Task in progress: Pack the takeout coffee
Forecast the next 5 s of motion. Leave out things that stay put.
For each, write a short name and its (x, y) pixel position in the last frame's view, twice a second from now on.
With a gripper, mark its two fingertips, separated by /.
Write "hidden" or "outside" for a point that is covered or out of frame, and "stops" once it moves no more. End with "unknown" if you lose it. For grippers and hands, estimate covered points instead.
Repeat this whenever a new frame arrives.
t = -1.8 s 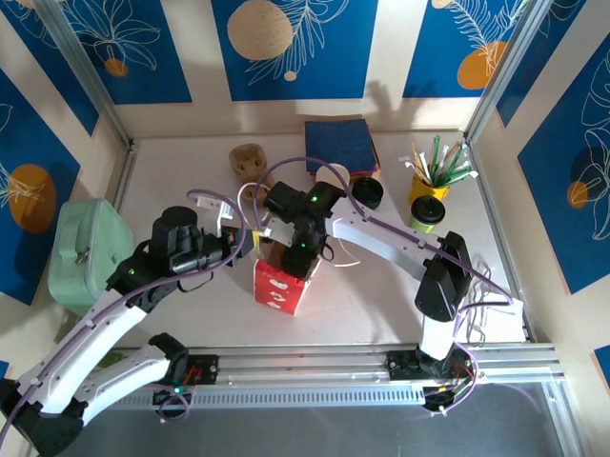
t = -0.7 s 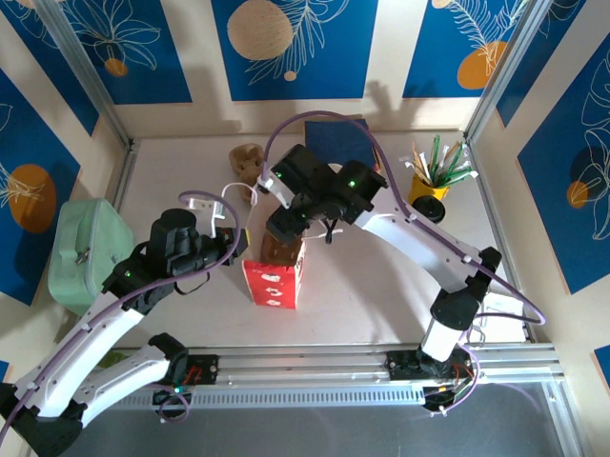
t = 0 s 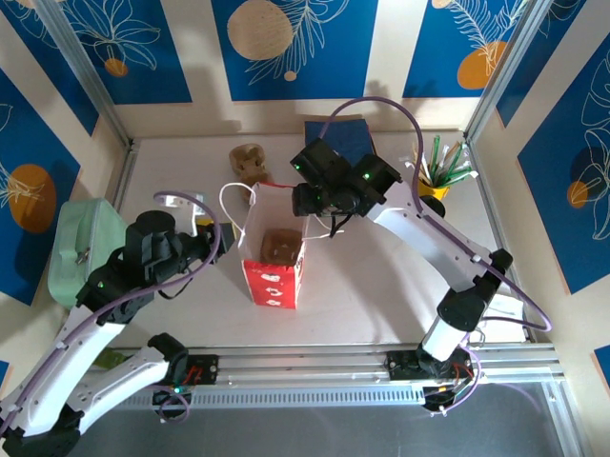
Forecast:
red paper bag: (274, 245) (275, 246) (276, 248) (275, 255) (272, 267) (272, 273) (282, 261) (287, 252) (291, 244) (295, 236) (299, 233)
brown pulp cup carrier: (280, 255) (281, 256) (283, 256) (281, 257) (276, 258) (273, 263) (288, 262) (293, 257) (294, 252) (296, 246) (298, 244)
robot's left gripper: (218, 222)/(233, 224) (216, 223)/(231, 225) (203, 220)/(219, 222) (171, 216)/(190, 217) (168, 215)/(187, 216) (169, 214)/(188, 215) (171, 213)/(190, 214) (174, 214)/(193, 214) (176, 215)/(195, 215) stops
robot's right gripper: (305, 203)/(331, 201) (302, 212)/(318, 213) (299, 213)/(303, 213) (297, 223)/(297, 223) (292, 229)/(293, 229) (289, 233)/(290, 233) (304, 222)/(304, 222) (316, 209)/(317, 209) (317, 202)/(317, 202) (319, 197)/(319, 198) (322, 194)/(328, 197)

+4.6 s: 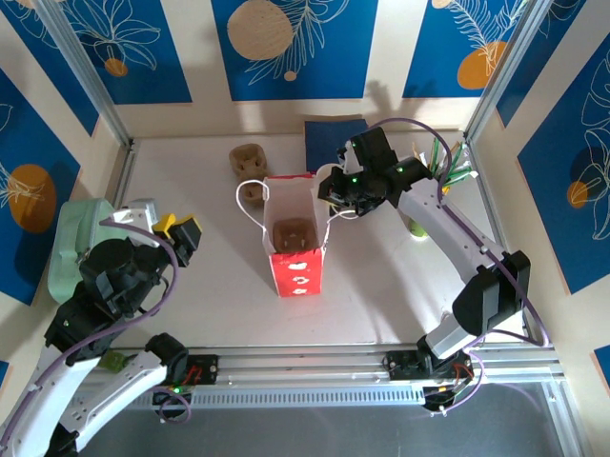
robot's left gripper: (176, 215)/(195, 215) (180, 213)/(199, 213) (180, 214)/(205, 215) (190, 230)/(227, 231) (206, 237)/(241, 243) (219, 233)/(252, 240) (224, 231)/(257, 239) stops
robot's right gripper: (320, 197)/(320, 197) (323, 193)/(333, 196) (341, 176)/(359, 179) (397, 177)/(420, 185) (421, 195)/(445, 204) (420, 207)/(450, 218) (419, 204)/(454, 216) (416, 203)/(449, 213) stops

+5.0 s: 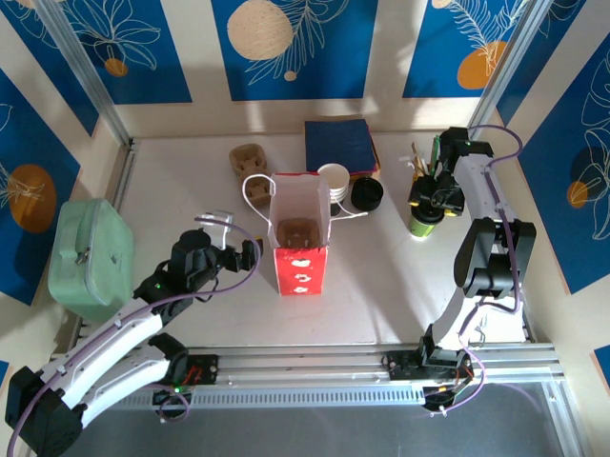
green coffee cup with black lid: (425, 217) (425, 217) (423, 219) (420, 221) (407, 223) (396, 221) (381, 213) (355, 203) (328, 192) (308, 202) (304, 218)
robot's left gripper: (225, 230)/(258, 238) (226, 231)/(258, 239) (226, 231)/(259, 238) (226, 230)/(259, 238) (226, 227)/(259, 235) (229, 227)/(260, 236) (243, 233)/(271, 243) (254, 242)/(279, 254) (257, 245)/(282, 258) (257, 245)/(282, 258) (260, 248)/(284, 264)
robot's right gripper: (419, 205)/(447, 212) (419, 206)/(445, 212) (417, 208)/(443, 214) (416, 209)/(439, 213) (403, 210)/(428, 213) (387, 219)/(413, 218) (390, 198)/(416, 198) (380, 167)/(407, 166) (336, 166)/(362, 161) (303, 199)/(328, 192) (296, 216)/(320, 209)

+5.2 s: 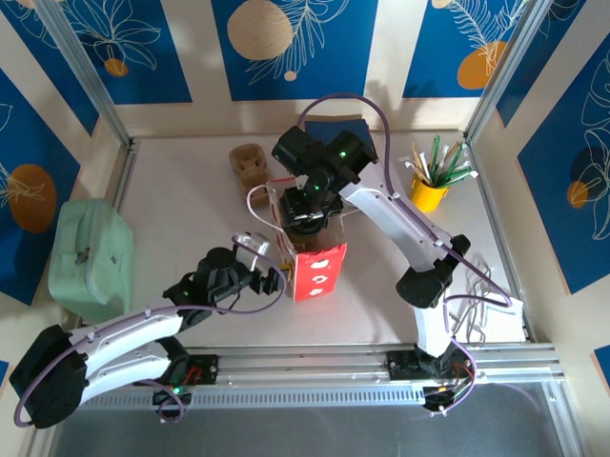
green coffee cup with black lid: (305, 221) (304, 227) (304, 233) (305, 238) (308, 242) (311, 248) (312, 250) (312, 251) (312, 251) (312, 251) hidden
robot's right gripper: (295, 219)/(319, 212) (295, 226)/(318, 219) (296, 230)/(319, 223) (295, 232)/(318, 225) (297, 236)/(319, 228) (304, 249)/(326, 240) (303, 250)/(325, 242) stops

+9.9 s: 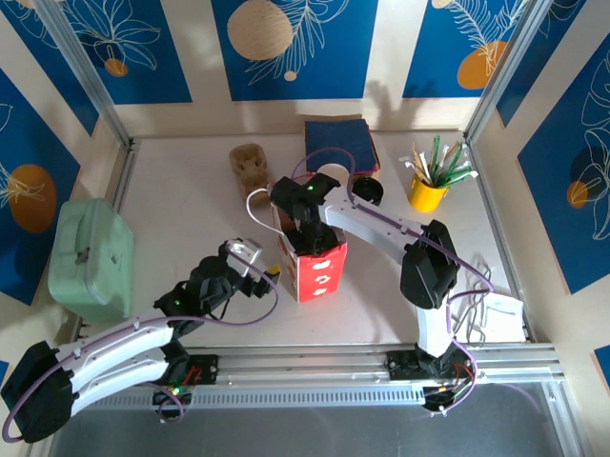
robot's right gripper: (302, 261)/(323, 254) (302, 261)/(322, 255) (302, 262)/(322, 255) (301, 262)/(323, 255) (299, 263)/(325, 254) (297, 262)/(327, 253) (295, 260)/(326, 251) (294, 257)/(324, 248) (291, 251)/(321, 242) (294, 251)/(320, 243) (297, 253)/(322, 244)

